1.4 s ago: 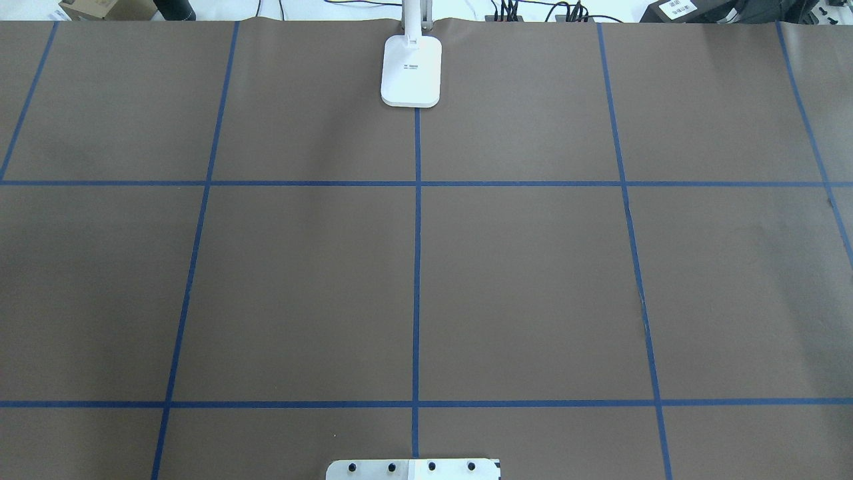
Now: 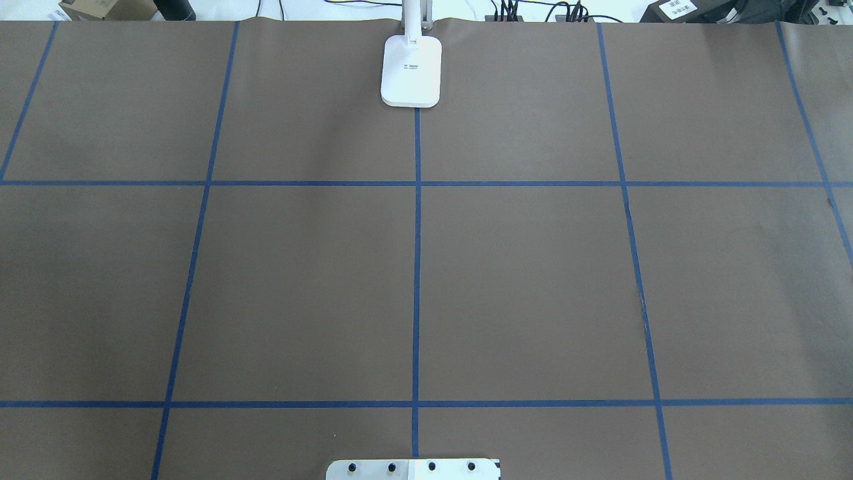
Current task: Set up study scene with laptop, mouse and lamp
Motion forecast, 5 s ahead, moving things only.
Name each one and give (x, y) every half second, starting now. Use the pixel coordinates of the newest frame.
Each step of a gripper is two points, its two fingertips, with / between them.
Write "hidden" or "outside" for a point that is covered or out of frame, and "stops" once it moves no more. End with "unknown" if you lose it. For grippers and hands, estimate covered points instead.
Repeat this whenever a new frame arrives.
grey open laptop: hidden hidden hidden hidden hidden (5, 307) (60, 245) (131, 244) (204, 256) (247, 255) (269, 248)
robot's left gripper: outside outside outside outside outside outside outside (56, 148)/(58, 145) (157, 176)/(158, 174) (210, 175)/(212, 173) (230, 169)/(231, 167)

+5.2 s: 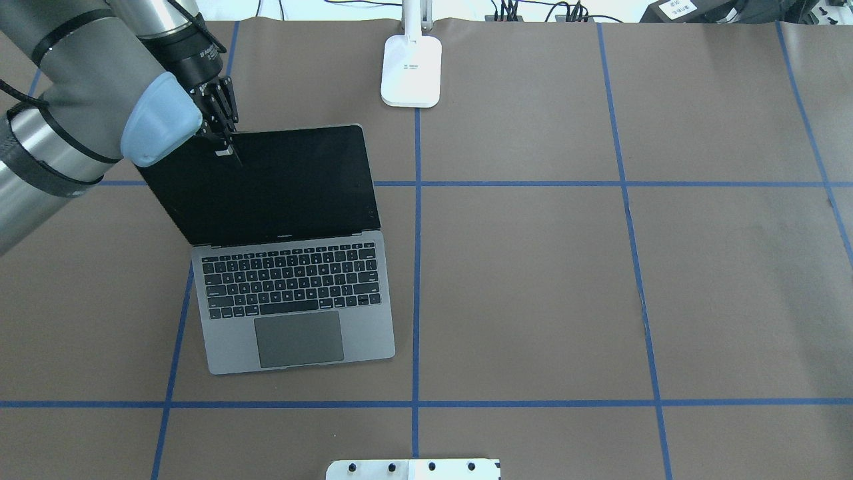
grey open laptop: (277, 245) (288, 239) (296, 242) (306, 250) stops
robot's left gripper: (239, 166)/(240, 164) (253, 158)/(254, 156) (265, 162)/(266, 160) (281, 172)/(282, 170) (285, 174)/(289, 164) (281, 178)/(293, 142) (259, 152)/(275, 109) (183, 136)/(209, 91) (128, 121)/(165, 75) (93, 135)/(140, 92) (87, 135)/(139, 95)

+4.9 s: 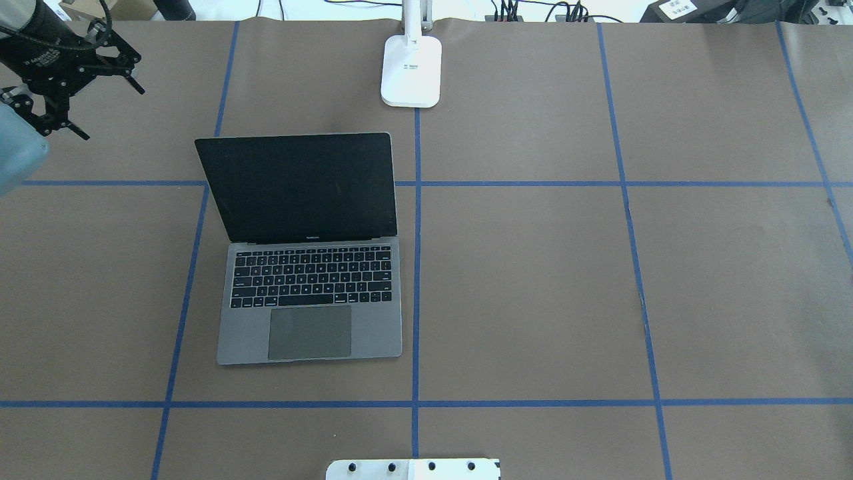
robot's left gripper: (87, 134)/(139, 93) (74, 140)/(129, 101) (80, 144)/(136, 106) (82, 145)/(139, 107) stops

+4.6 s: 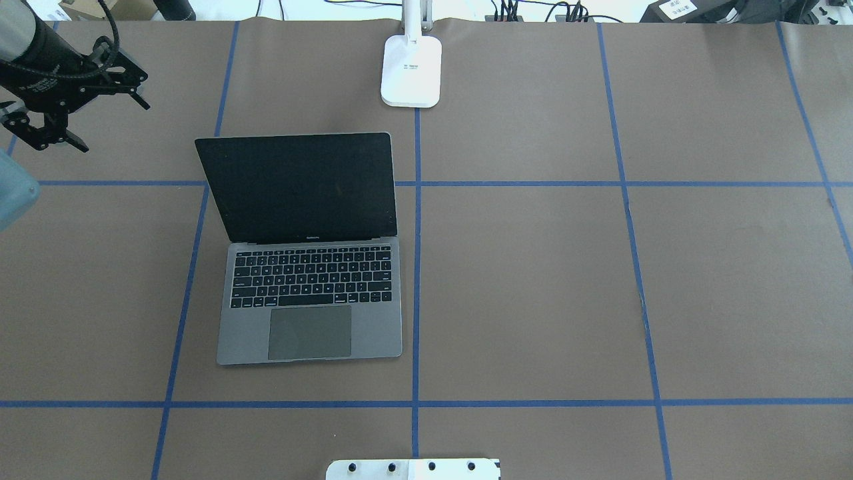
black mouse pad: hidden hidden (841, 340) (825, 330) (736, 314) (632, 322) (561, 338) (527, 340) (508, 333) (499, 323) (491, 313)
robot's left gripper: (87, 145)/(144, 107) (87, 146)/(144, 108) (77, 154)/(136, 120) (43, 172)/(108, 151) outside/(62, 172) outside/(22, 173) outside/(9, 175) stops
robot's right gripper: outside outside outside outside (749, 279)/(749, 279) (625, 286)/(626, 286) (561, 300)/(561, 300) (517, 300)/(518, 300) (481, 293)/(481, 293) (457, 278)/(457, 278) (451, 271)/(452, 271)

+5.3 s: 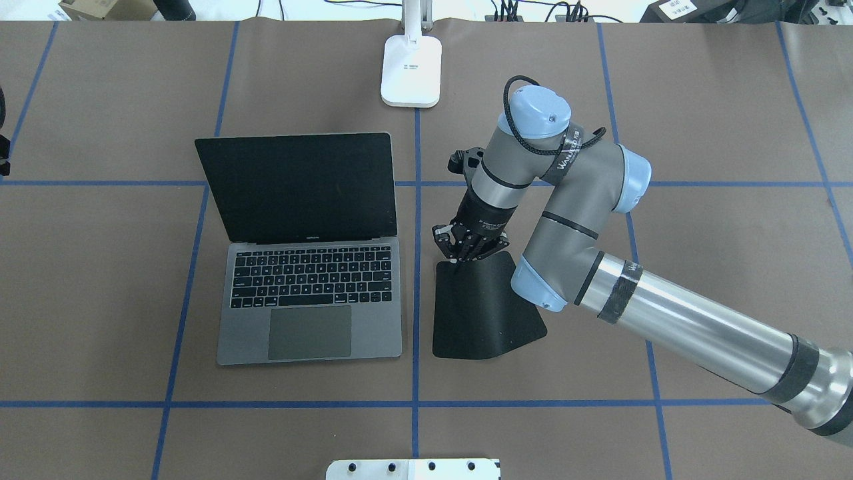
robot's left gripper: outside/(4, 171) outside/(5, 170) outside/(5, 170) outside/(6, 170) outside/(7, 169) outside outside outside outside outside outside
robot's right gripper: (455, 270)/(455, 270) (457, 269)/(457, 269) (453, 267)/(460, 267) (441, 253)/(482, 255) (450, 228)/(495, 231) (488, 185)/(533, 192) (572, 148)/(617, 156) (663, 157)/(706, 161) (747, 182)/(791, 183) (784, 183)/(830, 182) (789, 187)/(835, 185)

